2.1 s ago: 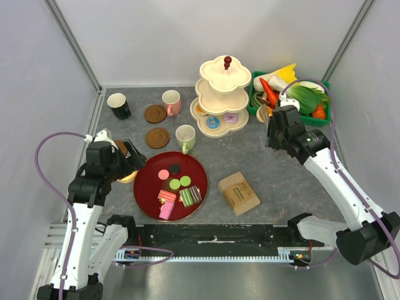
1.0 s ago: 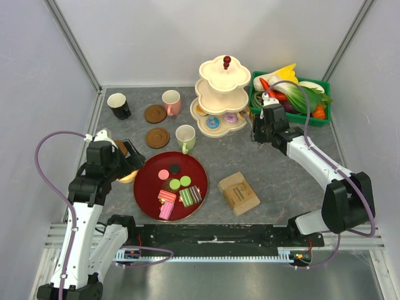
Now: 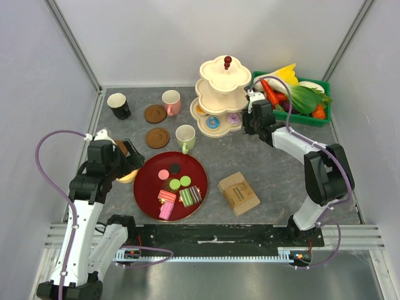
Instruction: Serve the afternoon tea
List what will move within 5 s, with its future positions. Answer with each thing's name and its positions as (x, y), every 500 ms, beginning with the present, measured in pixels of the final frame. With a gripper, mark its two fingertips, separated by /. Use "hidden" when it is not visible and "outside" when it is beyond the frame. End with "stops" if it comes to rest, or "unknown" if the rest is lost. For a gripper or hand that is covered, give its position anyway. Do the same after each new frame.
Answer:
metal tongs: (245, 122) (242, 121) (242, 121) (243, 124) (240, 132) (221, 150) (202, 168) (193, 174) (190, 174) stops
robot's right gripper: (243, 127)/(251, 126) (239, 126)/(248, 124) (240, 126)/(250, 123) (243, 127)/(253, 125) (246, 137)/(257, 134) (248, 157)/(260, 154) (226, 175)/(235, 168) (199, 190)/(207, 179) (193, 184)/(200, 174) stops

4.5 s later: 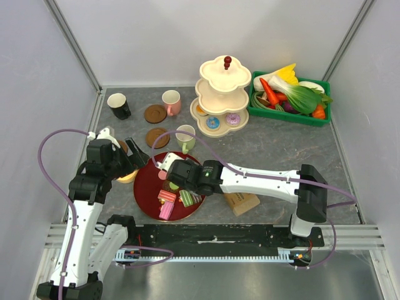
metal tongs: (190, 176) (190, 177) (190, 178) (190, 178) (190, 175) (195, 166) (203, 156) (211, 134) (211, 113) (212, 108) (215, 107)
black round cookie: hidden hidden hidden hidden hidden hidden (189, 130) hidden (202, 91) (204, 86) (209, 87)
robot's right gripper: (195, 184)/(201, 174) (194, 185)/(199, 175) (193, 185)/(198, 175) (193, 184)/(198, 175) (194, 180)/(198, 172) (195, 171)/(200, 165) (198, 160)/(203, 154) (214, 127)/(220, 123) (209, 114)/(215, 111) (209, 108)/(215, 104) (213, 107)/(220, 103)

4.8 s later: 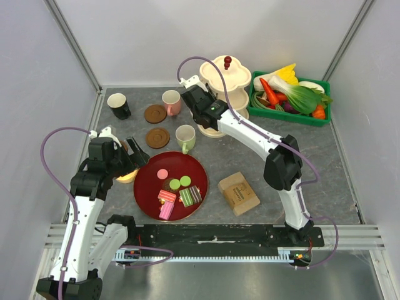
metal tongs: (214, 107) (216, 109) (219, 113) (215, 136) (201, 164) (189, 178) (186, 181) (183, 183) stops
robot's right gripper: (213, 107)/(219, 103) (212, 107)/(220, 102) (215, 110)/(224, 105) (206, 128)/(215, 122) (190, 166)/(198, 156) (184, 187)/(190, 176) (181, 191)/(186, 180) (180, 190)/(185, 180) (183, 190)/(187, 180) stops

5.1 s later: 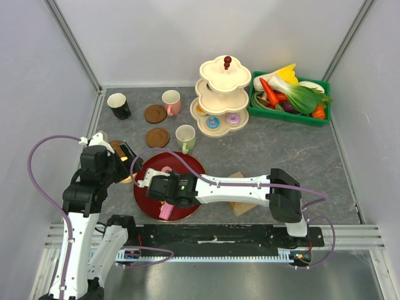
metal tongs: (181, 185) (184, 184) (186, 177) (192, 164) (205, 139) (214, 120) (217, 118) (219, 118) (222, 119) (212, 148) (204, 179)
pink round cookie: (166, 171) (169, 169) (168, 160) (176, 143) (193, 115) (203, 95) (207, 95) (209, 98) hidden (209, 100) (209, 100)
robot's right gripper: (185, 188)/(187, 179) (184, 185)/(187, 178) (185, 179)/(188, 172) (191, 167)/(195, 160) (205, 138)/(211, 132) (212, 119)/(217, 114) (216, 118)/(221, 113) (216, 120)/(224, 114) (216, 119)/(224, 113) (196, 141)/(205, 132) (207, 183)/(210, 172)

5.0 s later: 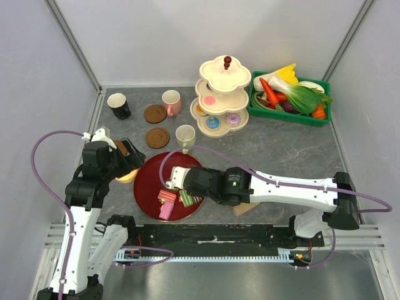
metal tongs: (204, 182) (198, 191) (191, 193) (189, 193) (189, 187) (188, 185) (188, 183) (188, 180) (190, 172) stops
red striped cake slice: (167, 196) (167, 196) (167, 196) hidden hidden (167, 195) hidden (168, 173) (168, 167) stops
robot's left gripper: (124, 165)/(144, 155) (124, 165)/(144, 156) (124, 165)/(144, 156) (124, 165)/(144, 156) (123, 165)/(143, 155) (123, 165)/(142, 155) (122, 165)/(142, 155) (123, 165)/(143, 155) (124, 165)/(144, 155) (135, 167)/(153, 158) (155, 177)/(166, 165)
robot's right gripper: (208, 184)/(210, 173) (206, 192)/(205, 180) (202, 189)/(200, 178) (196, 191)/(194, 179) (197, 186)/(196, 175) (200, 185)/(198, 174) (201, 181)/(200, 172) (198, 177)/(197, 170) (197, 174)/(197, 166) (197, 174)/(198, 165) (200, 180)/(203, 170)

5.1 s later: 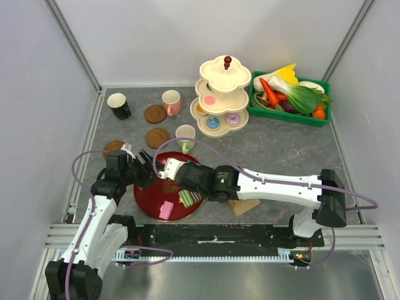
metal tongs: (192, 172) (195, 175) (211, 183) (212, 184) (212, 184) (212, 183) (214, 178) (215, 171) (207, 172) (193, 178) (189, 178)
red striped cake slice: (169, 164) (167, 164) (162, 175) (156, 181) stops
robot's left gripper: (157, 178)/(167, 167) (163, 169)/(166, 166) (156, 174)/(156, 174) (144, 188)/(155, 175) (136, 178)/(150, 162) stops
robot's right gripper: (199, 179)/(203, 170) (198, 181)/(202, 171) (197, 178)/(203, 168) (213, 171)/(232, 158) (214, 187)/(230, 173) (215, 190)/(230, 177) (214, 183)/(225, 174) (213, 172)/(225, 164) (213, 178)/(223, 168) (197, 188)/(205, 174) (193, 188)/(200, 176)

